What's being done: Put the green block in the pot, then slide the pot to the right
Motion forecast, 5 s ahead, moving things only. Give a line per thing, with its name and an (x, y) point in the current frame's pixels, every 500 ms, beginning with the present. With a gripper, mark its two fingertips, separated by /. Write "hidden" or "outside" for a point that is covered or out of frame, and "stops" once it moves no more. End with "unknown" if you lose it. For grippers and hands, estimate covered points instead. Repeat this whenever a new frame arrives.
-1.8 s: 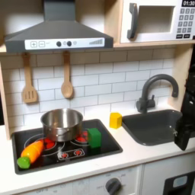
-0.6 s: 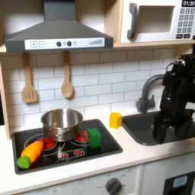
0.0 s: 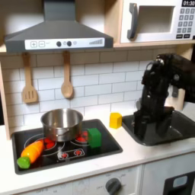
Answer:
gripper: (139, 138)/(156, 134) (126, 134)/(143, 131) (116, 132)/(132, 129) (104, 128)/(120, 125) (95, 125)/(111, 122) (89, 124)/(104, 121) (86, 129)/(101, 126) (85, 131)/(100, 128) (86, 136)/(100, 133) (85, 140)/(100, 137) (85, 143)/(100, 140)

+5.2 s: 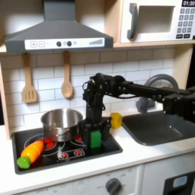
green block: (94, 138) (94, 138) (96, 138) (97, 137) (99, 128) (97, 109) (88, 102) (78, 104) (68, 108) (67, 111) (65, 125)
gripper: (86, 143)/(100, 139) (86, 145)/(101, 141) (91, 144)/(98, 142) (92, 143)/(100, 141) (93, 133)/(100, 131) (91, 115)/(98, 114) (81, 106)/(89, 105) (67, 108)/(75, 107) (60, 112)/(68, 111) (60, 114)/(67, 113) (55, 117)/(69, 114)

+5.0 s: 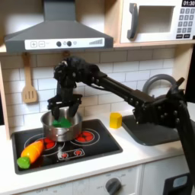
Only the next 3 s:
green block: (65, 125) (63, 125) (62, 125) (67, 126) (73, 126) (80, 126) (88, 126)
steel pot: (62, 125) (63, 125) (64, 125) (71, 126) (77, 126) (85, 127) (92, 127)
gripper: (55, 117)/(69, 114) (57, 121)/(72, 118) (61, 125)/(76, 122) (66, 130)/(81, 126) (74, 129)/(89, 126) (82, 129)/(97, 126) (91, 128)/(105, 126)

